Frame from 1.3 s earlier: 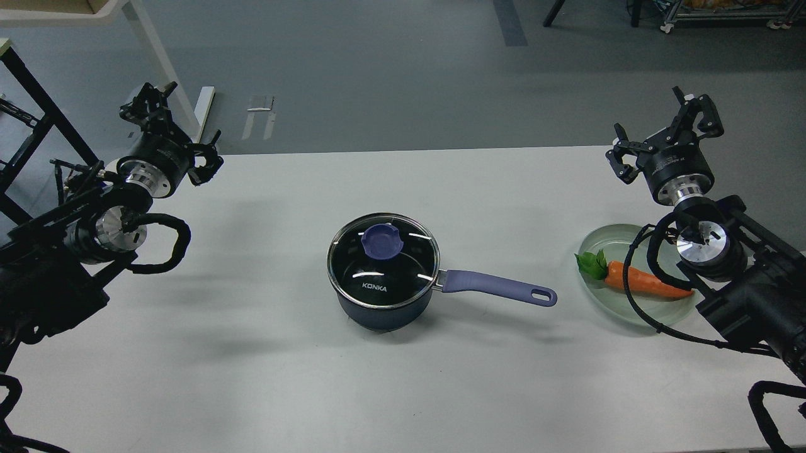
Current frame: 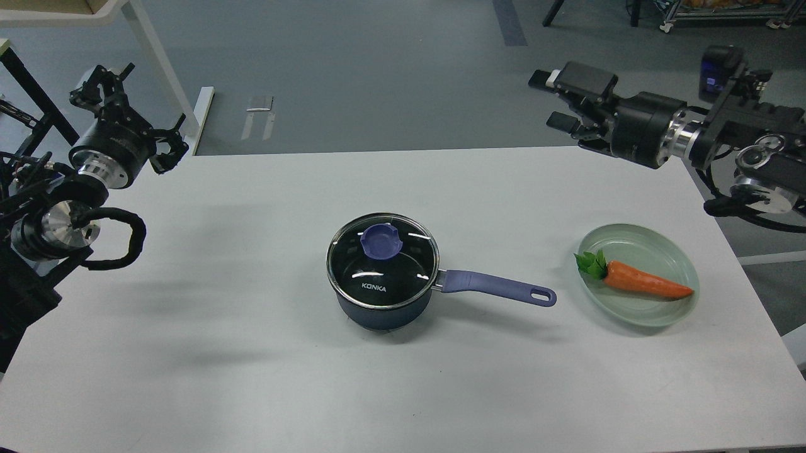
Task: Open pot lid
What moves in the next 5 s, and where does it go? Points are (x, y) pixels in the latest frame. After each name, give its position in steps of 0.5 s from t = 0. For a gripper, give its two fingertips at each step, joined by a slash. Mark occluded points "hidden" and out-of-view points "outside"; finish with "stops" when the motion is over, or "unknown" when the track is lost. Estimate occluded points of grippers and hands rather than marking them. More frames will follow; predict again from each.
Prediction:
robot's left gripper: (124, 66)/(173, 111) (137, 80)/(181, 126) (133, 82)/(178, 128) (117, 78)/(164, 125) (146, 89)/(180, 138) (307, 93)/(293, 129) (403, 221)/(372, 192) (404, 240)/(375, 208) (399, 252)/(370, 220) (396, 244)/(378, 224) (393, 241)/(380, 226)
robot's right gripper: (546, 61)/(556, 105) (501, 260)/(530, 238) (491, 299)/(506, 271) (498, 301)/(507, 276) (497, 296)/(501, 285) (496, 295)/(500, 286) (494, 296)/(498, 286) stops

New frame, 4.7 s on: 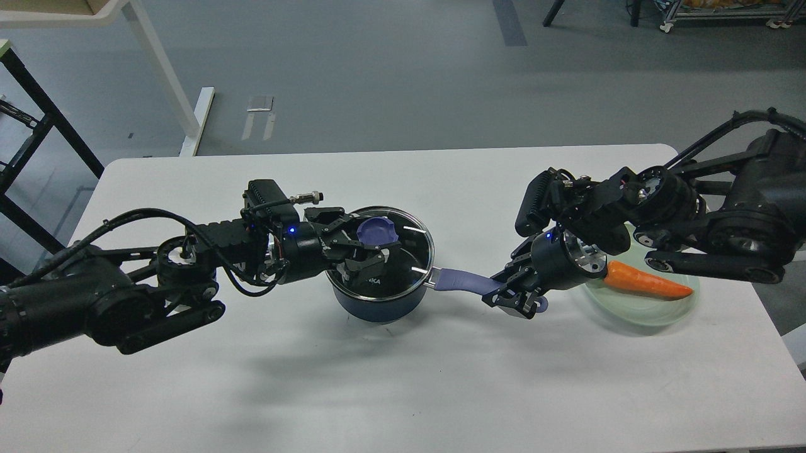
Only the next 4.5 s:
glass lid with blue knob: (379, 253) (369, 243) (223, 234) (184, 263) (198, 269) stops
robot's left gripper: (395, 242)/(381, 226) (371, 222)/(356, 209) (240, 210)/(223, 202) (195, 243)/(176, 236) (207, 253)/(176, 241) (201, 227)/(159, 218) (117, 76)/(102, 115) (177, 56)/(196, 106) (204, 73)/(229, 121) (182, 79)/(222, 123)
robot's right gripper: (490, 300)/(493, 289) (492, 297)/(496, 287) (493, 297)/(497, 286) (493, 297)/(497, 286) (490, 302)/(497, 284) (480, 302)/(499, 260) (469, 105)/(501, 112) (592, 23)/(579, 75) (671, 66)/(625, 113) (667, 75)/(612, 114)

